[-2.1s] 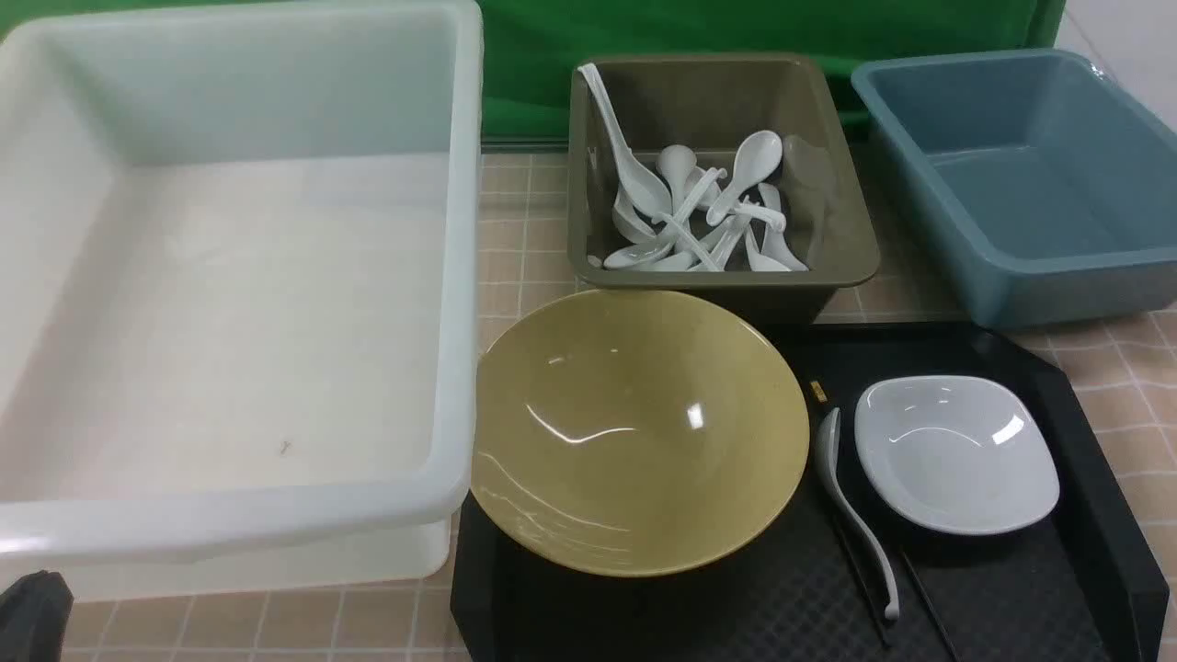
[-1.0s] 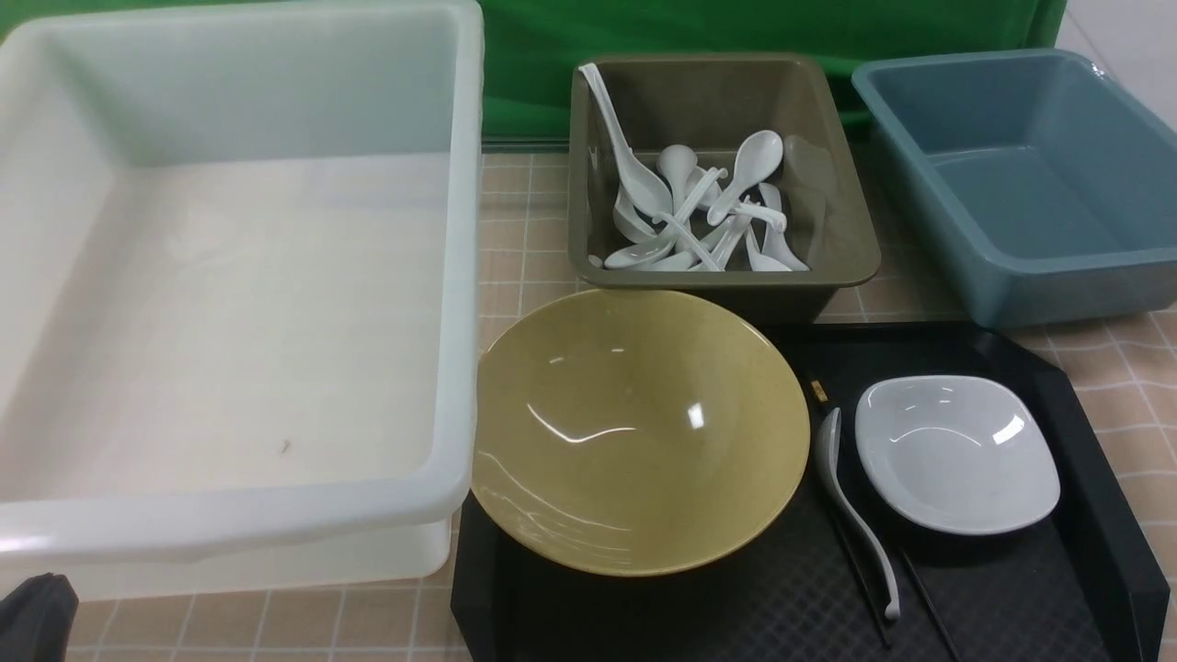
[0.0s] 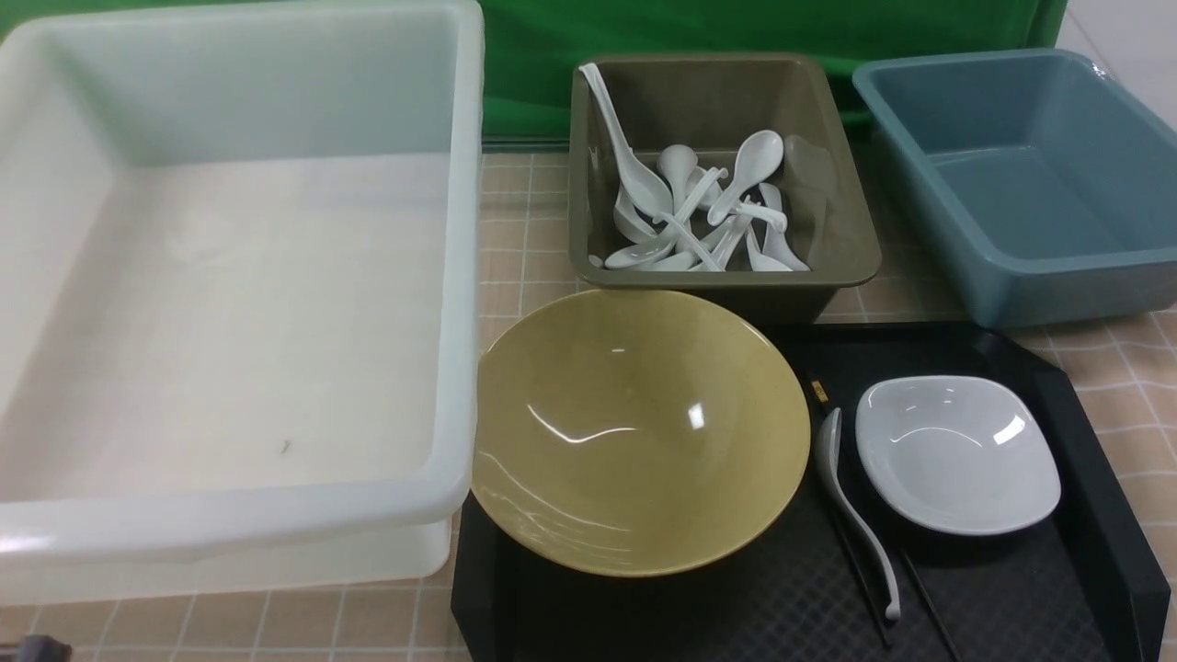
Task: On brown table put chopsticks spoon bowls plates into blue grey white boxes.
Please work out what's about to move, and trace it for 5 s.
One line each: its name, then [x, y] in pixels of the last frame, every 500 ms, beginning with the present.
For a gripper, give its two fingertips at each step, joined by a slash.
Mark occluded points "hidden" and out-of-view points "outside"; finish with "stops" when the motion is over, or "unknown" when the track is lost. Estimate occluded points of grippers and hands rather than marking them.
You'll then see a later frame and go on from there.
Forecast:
large yellow bowl: [638, 432] [638, 432] [638, 432] [638, 432] [638, 432] [665, 454] [717, 496] [725, 497] [768, 472] [636, 364] [232, 294]
robot's left gripper: outside outside outside [427, 294]/[427, 294] [678, 395]/[678, 395] [819, 552]/[819, 552] [659, 351]/[697, 389] [588, 390]/[643, 430] [648, 395]/[654, 399] [525, 67]/[526, 67] outside
robot's right gripper: outside outside outside [1172, 562]/[1175, 559] [1170, 538]/[1175, 535] stops

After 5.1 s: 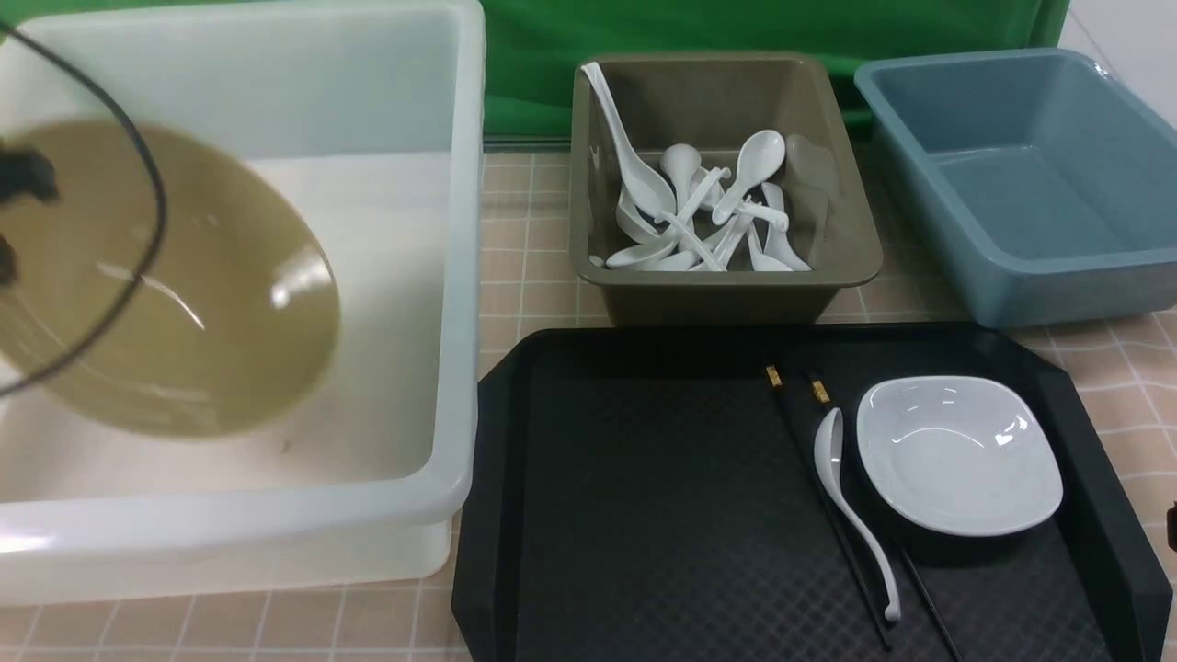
large yellow bowl: [151, 279] [138, 313] [125, 347] [118, 368] [118, 368] [118, 368] [118, 368] [118, 368] [118, 368] [118, 368] [100, 369]
small white dish: [956, 454] [956, 454] [956, 454] [956, 454] [956, 454] [956, 454] [942, 457] [905, 462] [678, 370] [403, 252] [337, 311]
white soup spoon: [850, 508] [848, 507] [847, 506] [846, 506] [846, 506] [846, 506] [839, 507] [822, 509] [812, 509] stops
black chopstick with gold band: [828, 504] [825, 505] [823, 505] [822, 506] [822, 506] [822, 506] [804, 509] [758, 519] stops
black chopstick with gold band: [885, 520] [885, 520] [885, 520] [885, 520] [885, 520] [885, 520] [875, 521] [852, 522] stops
robot's left gripper: [0, 254]/[6, 252] outside/[40, 325] [112, 322]/[166, 314] [55, 376]/[76, 373] [121, 104]/[142, 106] outside outside outside outside outside outside
robot's right gripper: [1170, 533]/outside [1161, 540]/[1168, 536] [1163, 533]/[1170, 529] [1162, 533]/[1171, 528] [1075, 530]/[1121, 521] [1005, 405]/[1070, 407] [952, 441]/[1012, 450] [927, 460]/[973, 464] [963, 348]/[972, 347] [462, 174]/[471, 169] [369, 225]/[374, 216]

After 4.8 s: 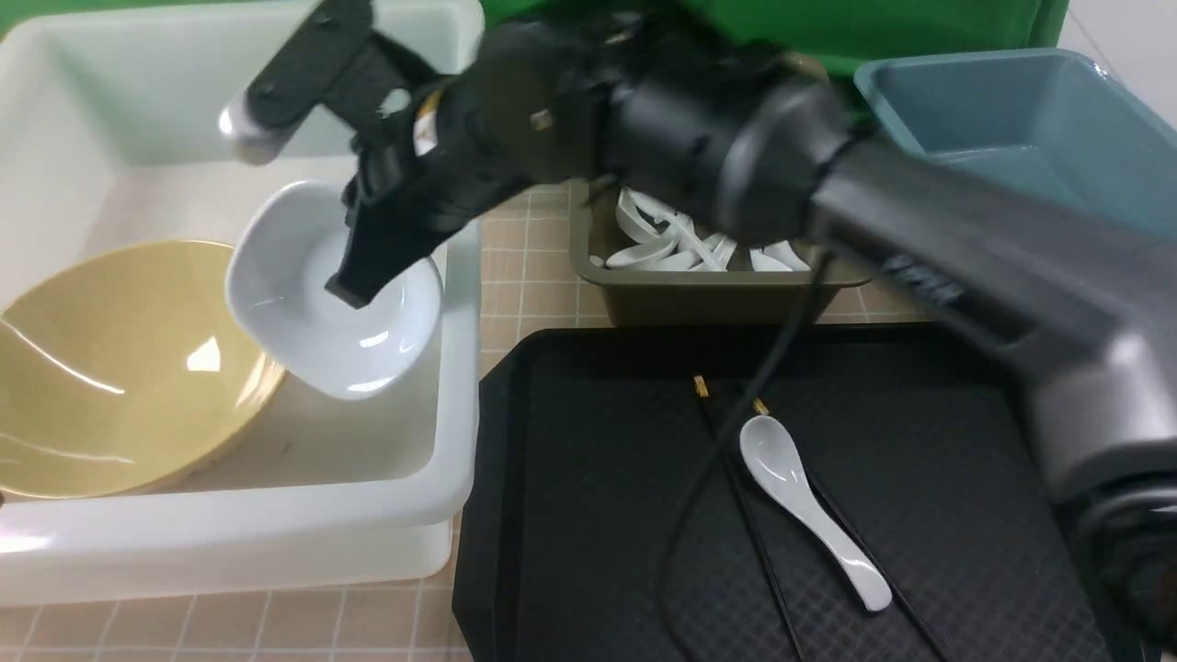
large yellow bowl: [118, 368] [74, 371] stops
small white dish: [335, 289] [340, 344] [346, 371] [329, 359] stops
white soup spoon: [809, 506] [806, 506] [809, 506] [804, 508] [803, 507] [802, 506] [783, 468] [736, 373] [689, 278] [660, 221] [660, 221]
robot's left gripper: outside outside outside [42, 494]/[42, 494] [41, 487]/[41, 487] [47, 479]/[48, 479] stops
robot's right gripper: [370, 229]/[376, 221] [348, 282]/[353, 273] [303, 323]/[335, 273] outside [972, 338]/[976, 337] [787, 528]/[818, 504] [785, 540]/[804, 524] [688, 94]/[713, 80] [799, 74]/[854, 40] outside [1116, 189]/[1120, 189]

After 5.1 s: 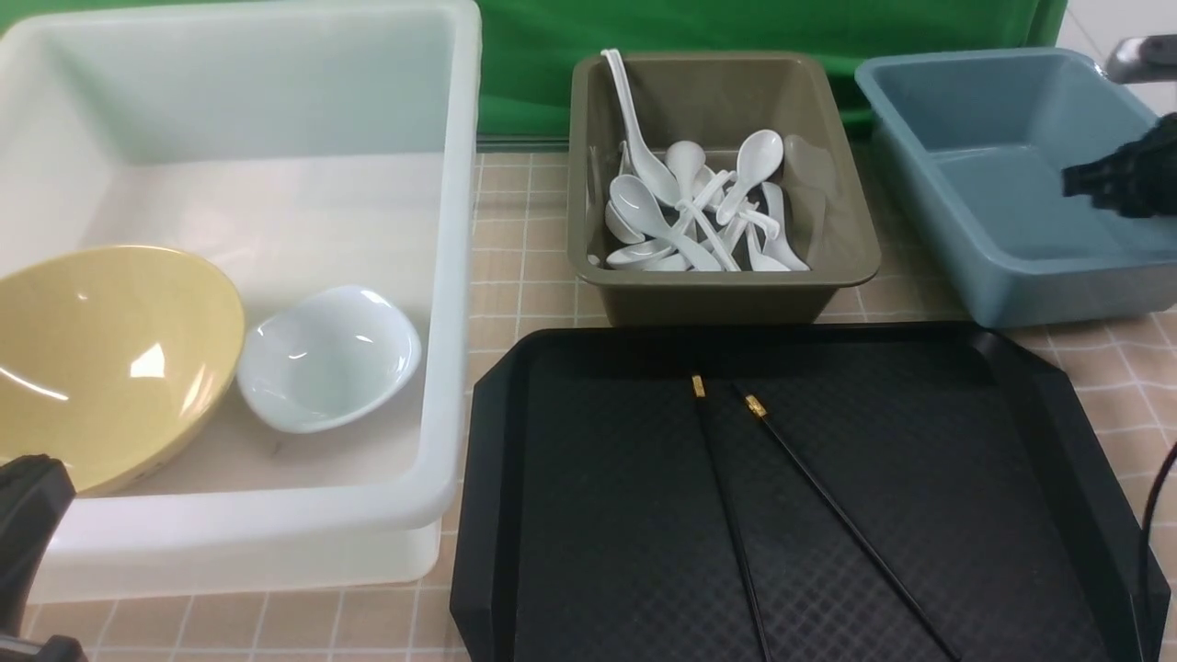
black chopstick with gold band: [848, 524] [848, 524] [847, 524] [841, 523] [836, 511] [842, 432] [855, 398] [851, 406] [848, 413] [870, 432] [895, 453]
blue plastic box: [1039, 180] [1023, 183] [1004, 186] stops
robot's right gripper: [1089, 195]/[1094, 195] [876, 174]/[881, 173] [945, 56]/[965, 49] [869, 530]/[898, 507] [826, 534]/[837, 525] [853, 308]/[858, 304] [943, 249]/[948, 245] [787, 463]/[814, 433] [765, 427]/[804, 387] [798, 451]/[803, 444] [817, 371]/[820, 367]

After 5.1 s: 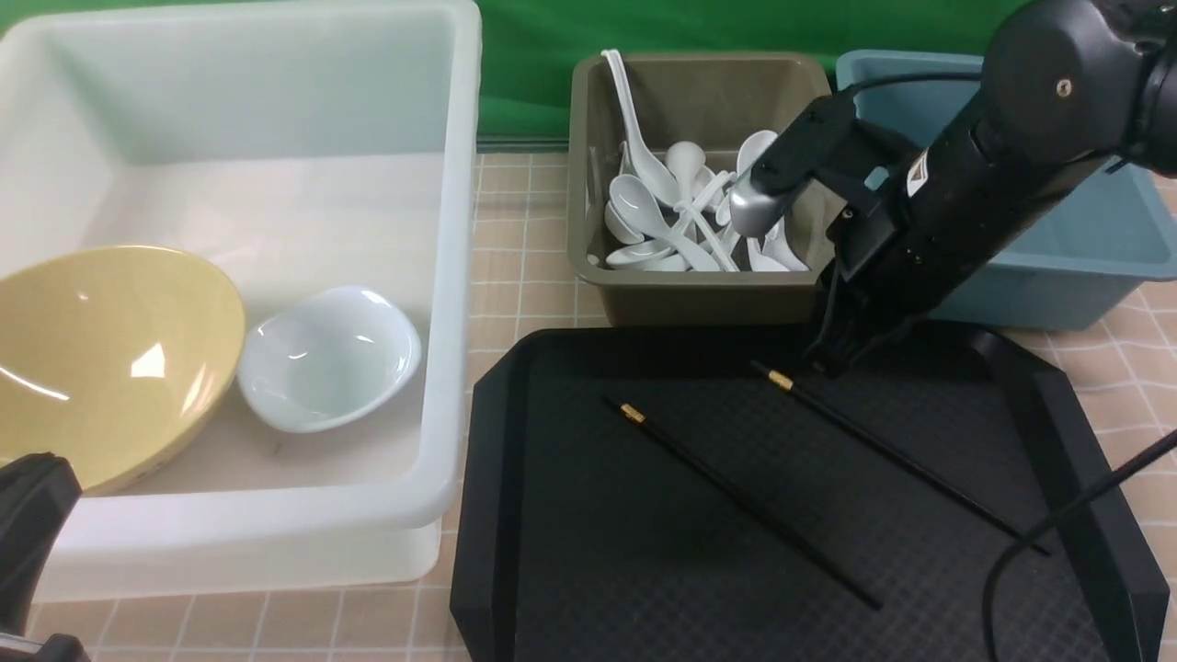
black chopstick with gold band: [743, 502] [743, 502] [743, 502] [743, 502] [743, 502] [743, 502] [743, 502] [741, 459] [915, 196] [973, 142] [934, 210]
black chopstick with gold band: [901, 458] [874, 492] [867, 491] [874, 460] [962, 52] [941, 178] [919, 202] stops
robot's right gripper: [820, 345]/[822, 341] [815, 446]/[845, 422] [789, 486]/[810, 465] [804, 428]/[810, 421] outside [948, 119]/[994, 109] [735, 499]/[766, 462] [723, 516]/[728, 509] [895, 13]/[903, 6] [1049, 39]/[1102, 28] outside

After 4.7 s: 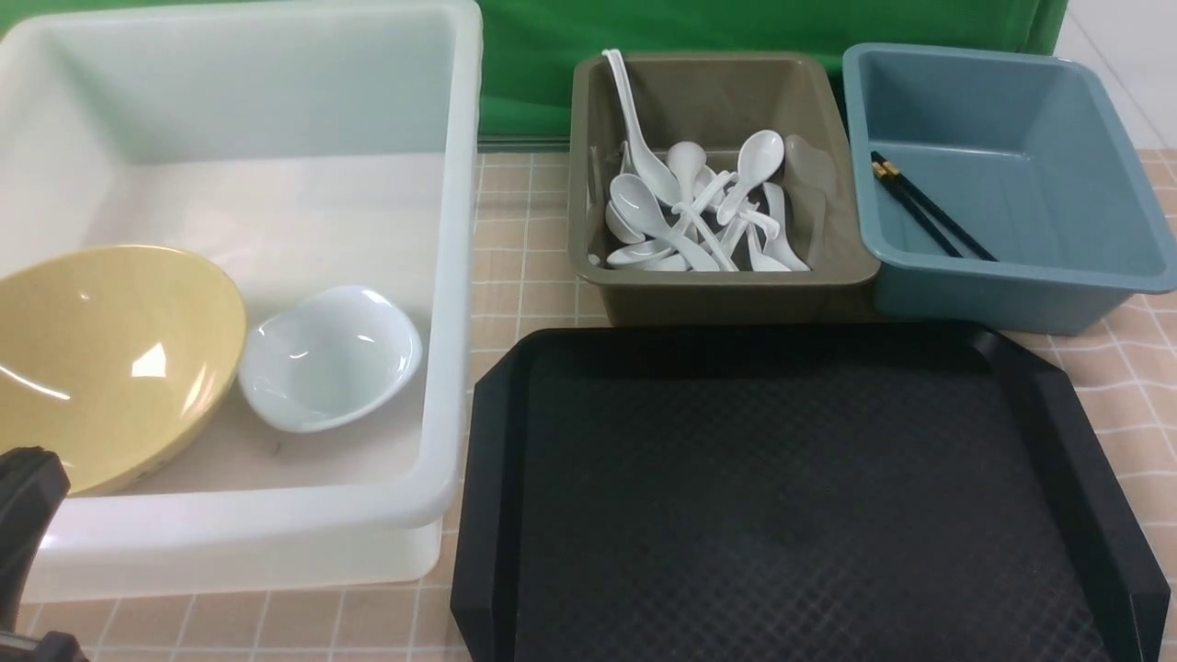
robot's left gripper: [47, 468]/[47, 468] [47, 469]/[47, 469] [47, 471]/[48, 471] [48, 472]/[48, 472] [48, 473]/[48, 473] [48, 473]/[48, 473] [52, 553]/[52, 553] [94, 592]/[94, 592] stops

